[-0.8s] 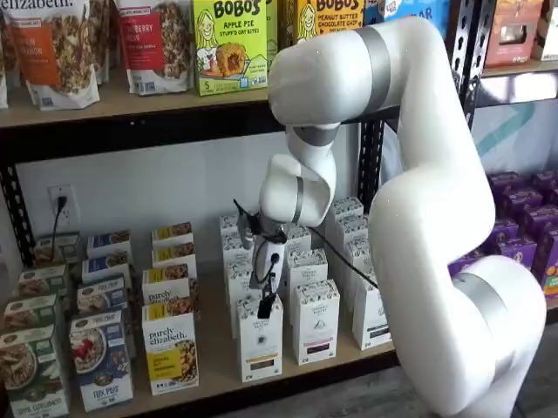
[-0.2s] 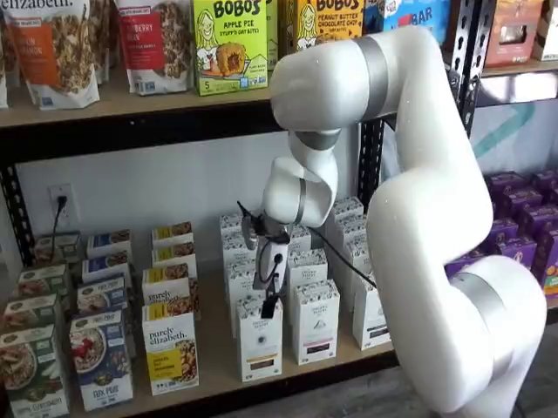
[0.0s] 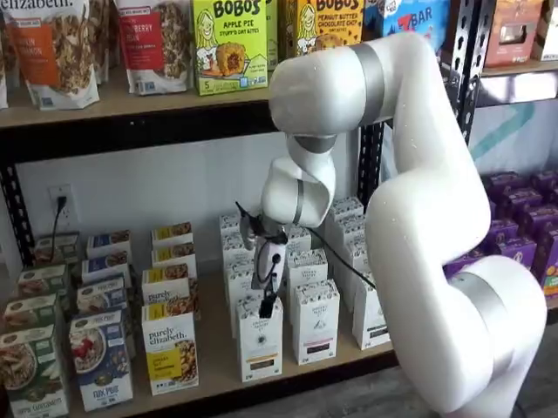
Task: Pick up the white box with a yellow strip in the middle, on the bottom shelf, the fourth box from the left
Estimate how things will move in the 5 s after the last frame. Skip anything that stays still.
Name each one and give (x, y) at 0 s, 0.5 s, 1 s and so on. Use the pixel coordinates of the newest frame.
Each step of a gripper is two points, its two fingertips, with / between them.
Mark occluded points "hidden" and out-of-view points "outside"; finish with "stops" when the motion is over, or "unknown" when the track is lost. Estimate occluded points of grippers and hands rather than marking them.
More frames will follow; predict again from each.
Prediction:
gripper: (264, 314)/(256, 289) (263, 314)/(255, 289) (261, 317)/(253, 293) (261, 321)/(254, 298) (262, 326)/(255, 301) (262, 329)/(255, 304) (262, 329)/(255, 304) (261, 328)/(256, 309) (261, 328)/(255, 309) (261, 328)/(256, 313) (261, 327)/(257, 314)

